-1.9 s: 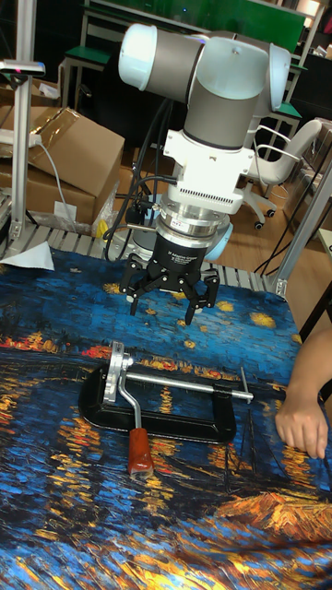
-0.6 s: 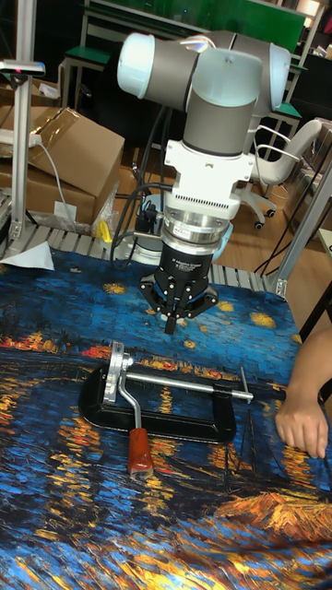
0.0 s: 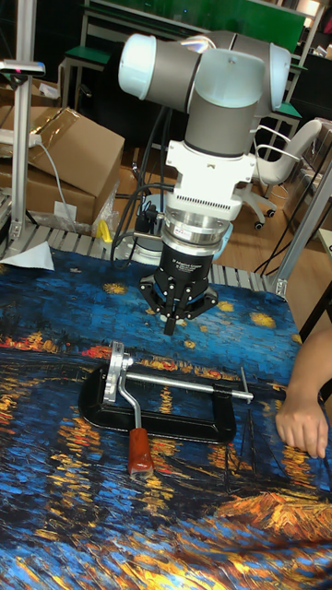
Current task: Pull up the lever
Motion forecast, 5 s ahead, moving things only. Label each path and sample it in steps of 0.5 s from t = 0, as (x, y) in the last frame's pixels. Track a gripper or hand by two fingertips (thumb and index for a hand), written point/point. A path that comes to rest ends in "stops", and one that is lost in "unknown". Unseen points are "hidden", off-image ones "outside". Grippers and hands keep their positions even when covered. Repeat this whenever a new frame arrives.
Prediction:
black two-finger gripper: (166, 334)/(170, 335) (165, 334)/(170, 335) (165, 334)/(170, 335) (165, 335)/(170, 336) (165, 335)/(170, 336) (165, 336)/(170, 337) (165, 336)/(170, 337) (165, 336)/(169, 337) (165, 336)/(169, 337) (163, 338)/(167, 339) (160, 340)/(164, 341)

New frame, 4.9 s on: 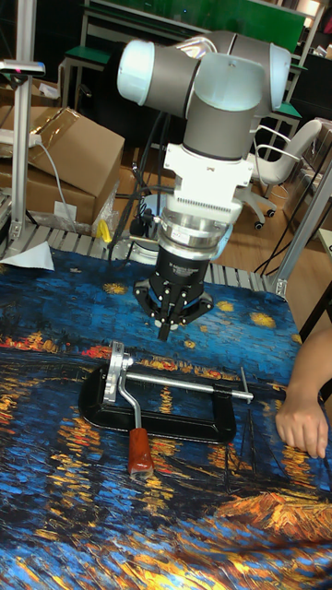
black two-finger gripper: (160, 340)/(164, 341) (157, 357)/(168, 359) (154, 378)/(173, 381) (149, 391)/(175, 395) (142, 407)/(172, 412) (134, 431)/(166, 436) (128, 452)/(161, 456) (127, 459)/(160, 463) (127, 466)/(158, 469) (126, 472)/(157, 474) (126, 474)/(156, 475)
human hand: (325, 441)/(322, 457) (325, 441)/(322, 457) (325, 441)/(322, 457) (325, 441)/(322, 457) (325, 441)/(322, 457) (325, 441)/(322, 457) (325, 441)/(322, 457) (325, 441)/(322, 457) (325, 441)/(322, 457) (327, 437)/(322, 451) (330, 431)/(323, 442)

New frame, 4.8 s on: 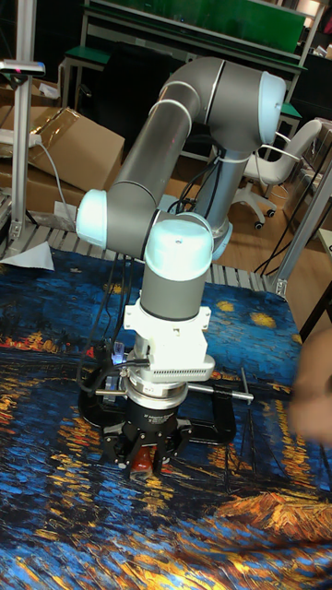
metal lever with red-brown handle: (133, 419) (132, 416) (130, 413) (131, 405) (132, 395) (133, 388) (135, 380) (138, 372) (139, 367) (140, 362) (141, 362)
black C-clamp: (162, 406) (161, 405) (161, 404) (160, 401) (160, 398) (159, 396) (160, 394) (161, 392) stops
black two-finger gripper: (127, 476)/(157, 477) (125, 470)/(155, 471) (123, 464)/(153, 466) (124, 450)/(154, 452) (125, 434)/(155, 436) (127, 421)/(156, 424) (129, 407)/(159, 411) (132, 393)/(162, 398) (134, 385)/(164, 390) (135, 379)/(165, 384) (137, 380)/(167, 385)
human hand: (330, 431)/(323, 442) outside outside outside outside (231, 401)/(203, 395) (232, 399)/(204, 394) (232, 397)/(204, 393) (232, 395)/(204, 392) stops

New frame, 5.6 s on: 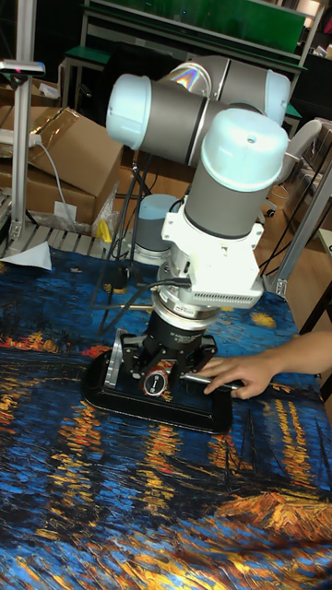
metal lever with red-brown handle: (143, 368) (150, 377) stops
black C-clamp: (162, 393) (165, 399) stops
black two-finger gripper: (140, 388)/(170, 391) (150, 400)/(179, 401) (151, 402)/(188, 400) (157, 388)/(187, 387) (166, 367)/(181, 368) (173, 353)/(178, 355) (175, 352)/(180, 353) (178, 350)/(183, 351) (179, 351)/(184, 353) (179, 364)/(185, 365) (178, 388)/(183, 389)

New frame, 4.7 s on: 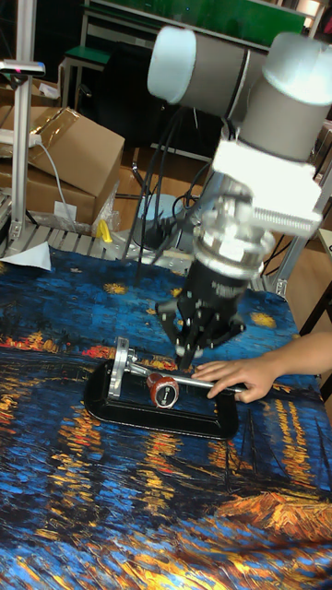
metal lever with red-brown handle: (151, 379) (151, 379) (151, 379) (151, 379) (151, 379) (151, 379) (152, 374) (153, 368) (153, 358) (153, 347) (152, 338)
black two-finger gripper: (179, 369)/(185, 370) (176, 400)/(182, 402) (173, 432)/(179, 434) (169, 436)/(175, 437) (165, 432)/(170, 433) (161, 428)/(166, 430) (162, 419)/(167, 420) (164, 408)/(170, 410) (167, 387)/(172, 389) (169, 367)/(174, 368) (171, 348)/(175, 349)

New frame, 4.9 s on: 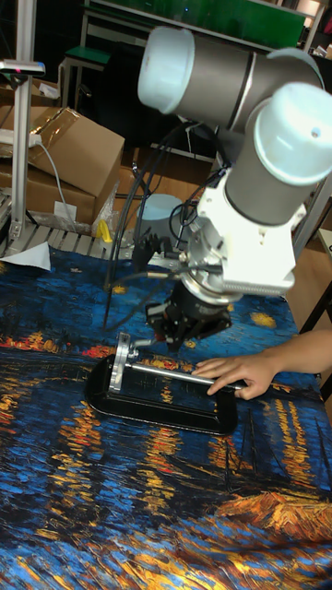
metal lever with red-brown handle: (153, 339) (151, 334) (150, 328) (150, 327) (150, 325) (149, 324) (149, 323) stops
black two-finger gripper: (171, 350)/(175, 352) (170, 336)/(175, 337) (170, 321)/(175, 322) (169, 317)/(174, 318) (168, 313)/(173, 314) (167, 310)/(172, 311) (168, 310)/(172, 311) (169, 309)/(173, 310) (168, 307)/(173, 308) stops

